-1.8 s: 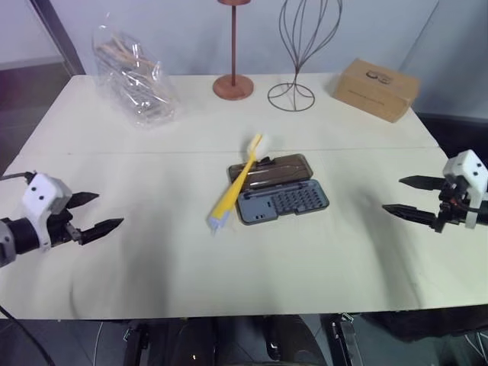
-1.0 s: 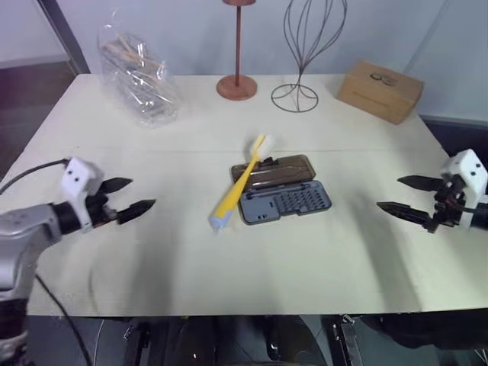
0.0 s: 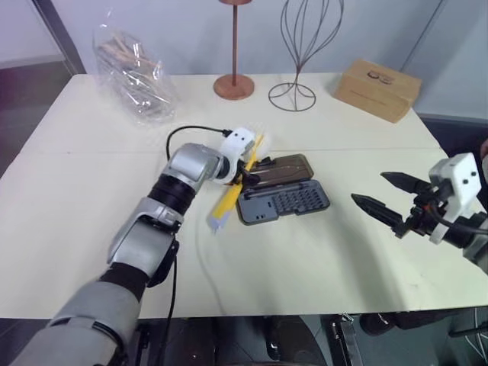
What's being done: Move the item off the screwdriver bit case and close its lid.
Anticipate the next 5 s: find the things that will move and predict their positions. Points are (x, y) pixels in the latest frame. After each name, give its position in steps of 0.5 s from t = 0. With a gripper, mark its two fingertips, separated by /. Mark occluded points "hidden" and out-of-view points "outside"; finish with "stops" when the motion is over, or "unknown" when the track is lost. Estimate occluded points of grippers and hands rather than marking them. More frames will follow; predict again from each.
yellow bottle brush: (238, 183) (157, 183) (102, 184) (92, 183) (94, 181) (101, 181) stops
left gripper: (248, 167)/(261, 179) (169, 171)/(176, 177) (117, 170)/(122, 174) (154, 154)/(164, 167) (240, 145)/(249, 168) (249, 160)/(255, 171) (252, 159)/(257, 163) (256, 158)/(261, 161) (259, 161)/(263, 166) (257, 161)/(261, 166) (253, 161)/(257, 167)
right gripper: (380, 174)/(351, 195) (367, 177)/(341, 202) (354, 185)/(334, 215) (352, 193)/(336, 227) (359, 192)/(338, 226) (372, 198)/(345, 230) (377, 198)/(348, 230) (368, 197)/(342, 229) (363, 198)/(337, 229) stops

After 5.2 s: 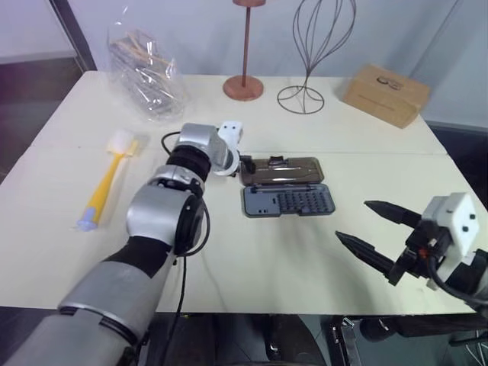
yellow bottle brush: (104, 181) (104, 181) (88, 190) hidden hidden (98, 185) (98, 185) (98, 185) (98, 185) (94, 188) (92, 189)
screwdriver bit case: (285, 187) (271, 205) (256, 201) (250, 204) (249, 207) (249, 208) (249, 208) (251, 209) (255, 211) (240, 234) (231, 247)
left gripper: (252, 162)/(255, 169) (239, 167)/(242, 173) (221, 165)/(224, 170) (216, 159)/(222, 168) (217, 151)/(225, 164) (228, 164)/(231, 184) (232, 160)/(237, 179) (231, 169)/(235, 182) (225, 182)/(227, 188) (220, 196)/(222, 201) (214, 200)/(213, 209)
right gripper: (364, 202)/(335, 232) (362, 205)/(333, 235) (361, 204)/(332, 235) (354, 205)/(328, 237) (350, 205)/(324, 237) (346, 201)/(322, 235) (349, 204)/(324, 238) (351, 203)/(325, 237) (352, 201)/(325, 235) (329, 213)/(313, 254) (315, 213)/(307, 258)

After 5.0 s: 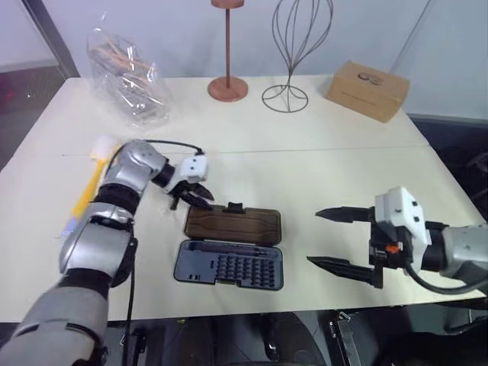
screwdriver bit case: (231, 247) (231, 247) (231, 247) (231, 247) (231, 247) (230, 246) (230, 241) (232, 242) (233, 250) (233, 259) (233, 264)
left gripper: (214, 200)/(213, 209) (194, 206)/(187, 231) (201, 263)/(199, 266) (202, 268)/(200, 272) (204, 268)/(202, 272) (206, 268)/(204, 272) (215, 257)/(213, 262) (181, 163)/(180, 165) (199, 201)/(197, 204) (209, 221)/(207, 225) (212, 251)/(210, 256)
right gripper: (315, 213)/(307, 258) (303, 204)/(297, 243) (278, 194)/(271, 222) (267, 203)/(266, 217) (262, 204)/(263, 213) (259, 206)/(261, 210) (260, 200)/(261, 204) (264, 201)/(265, 205) (283, 200)/(282, 211) (307, 198)/(304, 219) (306, 225)/(304, 248)

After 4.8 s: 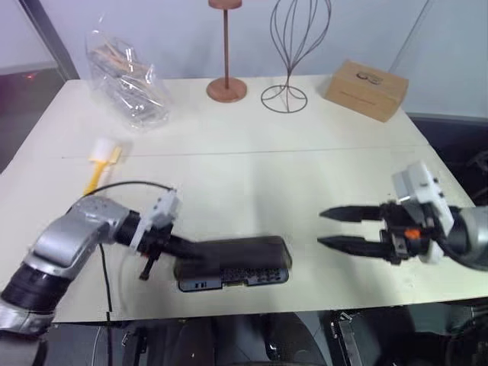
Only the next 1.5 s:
left gripper: (209, 253)/(207, 258) (217, 248)/(215, 252) (225, 243)/(222, 247) (230, 239)/(227, 247)
right gripper: (319, 214)/(316, 240) (288, 242)/(286, 259) (257, 269)/(255, 278) (254, 278)/(252, 296)

